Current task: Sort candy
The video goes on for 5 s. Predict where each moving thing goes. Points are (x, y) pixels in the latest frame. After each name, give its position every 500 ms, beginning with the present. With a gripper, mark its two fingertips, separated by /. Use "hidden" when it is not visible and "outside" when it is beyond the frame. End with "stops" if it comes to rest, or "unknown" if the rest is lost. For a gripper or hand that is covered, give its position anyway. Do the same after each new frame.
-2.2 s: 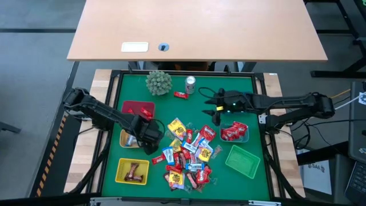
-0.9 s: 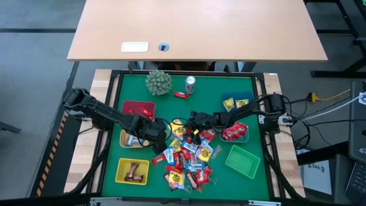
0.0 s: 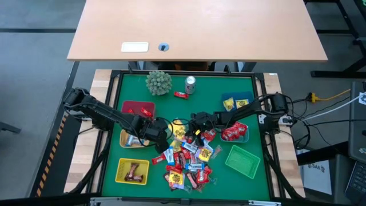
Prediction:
yellow candy packet: (180, 132) (192, 126) (214, 104) (224, 104) (233, 105) (239, 105) stops
robot's left gripper: (162, 134)/(165, 138) (165, 128)/(168, 132) (170, 125)/(172, 130) (176, 123)/(179, 128) (176, 123)/(179, 128) (176, 123)/(179, 128) (177, 123)/(179, 128) (176, 132)/(178, 138) stops
robot's right gripper: (185, 136)/(185, 135) (195, 129)/(195, 129) (219, 104)/(219, 104) (238, 96)/(238, 96) (237, 98)/(239, 94) (218, 98)/(221, 92) (195, 99)/(197, 93) (182, 100)/(184, 93) (176, 98)/(178, 90) (177, 95)/(179, 88) (176, 100)/(178, 93)

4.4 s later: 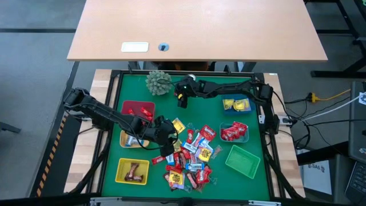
robot's right gripper: (177, 95)/(179, 88) (177, 98)/(179, 90) (177, 100)/(179, 93) (181, 102)/(183, 95) (181, 107)/(183, 101) (178, 109)/(180, 103) (176, 98)/(178, 91) (176, 95)/(178, 88) (178, 96)/(180, 89) (181, 99)/(184, 93) (180, 103)/(183, 97)

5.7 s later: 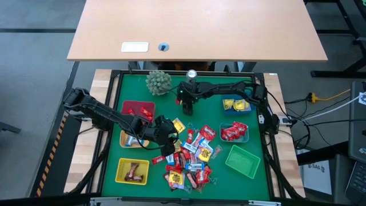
red candy bar: (182, 102) (180, 106) hidden (180, 105) (180, 107) (176, 110) (158, 111) (144, 110) stops
robot's left gripper: (177, 133)/(178, 139) (177, 133)/(178, 139) (177, 133)/(179, 139) (177, 133)/(179, 139) (177, 134)/(179, 139) (174, 135)/(175, 141) (170, 136)/(170, 143) (171, 136)/(171, 142) (171, 136)/(171, 142) (171, 136)/(171, 142) (173, 134)/(173, 140)
robot's right gripper: (184, 109)/(185, 102) (187, 120)/(186, 113) (183, 108)/(182, 101) (183, 107)/(182, 100) (184, 105)/(183, 102) (183, 107)/(183, 105) (157, 107)/(157, 105) (144, 107)/(144, 104) (145, 111)/(145, 102) (165, 108)/(164, 99) (191, 108)/(190, 98)

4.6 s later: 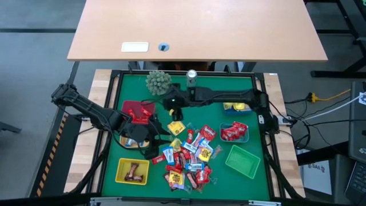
yellow candy packet: (176, 126) (176, 126) (176, 126) (176, 126) (176, 126) (176, 126) (178, 127) (183, 127) hidden (201, 125) hidden
robot's left gripper: (171, 136)/(171, 142) (174, 134)/(174, 140) (178, 133)/(178, 139) (178, 134)/(178, 140) (177, 129)/(178, 134) (177, 130)/(177, 135) (177, 132)/(177, 134) (182, 132)/(182, 132) (191, 131)/(191, 131) (197, 128)/(197, 128) (200, 128)/(200, 128)
robot's right gripper: (168, 107)/(168, 98) (198, 109)/(198, 99) (219, 117)/(218, 106) (224, 124)/(226, 114) (219, 127)/(220, 118) (219, 127)/(220, 118) (218, 127)/(219, 118) (214, 127)/(215, 117) (204, 129)/(205, 120) (202, 131)/(203, 122) (202, 128)/(203, 124)

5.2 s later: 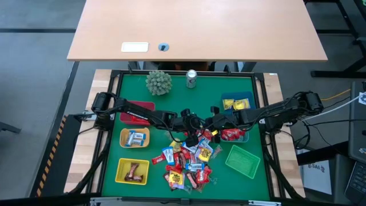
yellow candy packet: hidden (208, 125) (225, 111) (232, 104) (232, 103) (233, 102) hidden hidden hidden hidden hidden
robot's left gripper: (201, 128)/(201, 128) (201, 127)/(201, 130) (201, 126)/(202, 131) (201, 125)/(202, 131) (201, 125)/(202, 131) (201, 125)/(202, 131) (197, 126)/(198, 131) (193, 129)/(194, 134) (191, 130)/(192, 135) stops
robot's right gripper: (203, 126)/(203, 126) (208, 124)/(208, 124) (226, 103)/(226, 103) (241, 98)/(241, 98) (242, 99)/(243, 96) (237, 105)/(241, 96) (227, 108)/(231, 99) (223, 111)/(226, 102) (221, 112)/(224, 102) (220, 113)/(223, 103) (215, 120)/(217, 110)

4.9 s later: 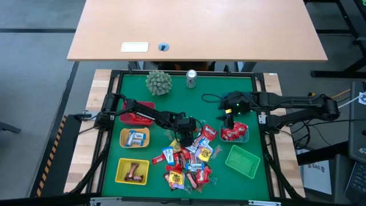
robot's left gripper: (190, 131)/(191, 133) (190, 129)/(190, 130) (166, 115)/(167, 116) (143, 114)/(144, 116) (143, 114)/(147, 118) (152, 114)/(156, 119) (152, 115)/(155, 119) (156, 116)/(160, 121) (163, 121)/(166, 126) (165, 123)/(167, 128) (166, 123)/(169, 128)
robot's right gripper: (216, 118)/(218, 109) (214, 120)/(216, 111) (214, 127)/(215, 117) (211, 128)/(211, 118) (208, 131)/(209, 121) (207, 133)/(207, 124) (207, 136)/(207, 127) (206, 135)/(206, 130) (206, 133)/(206, 132) (207, 132)/(207, 132) (208, 128)/(208, 128)

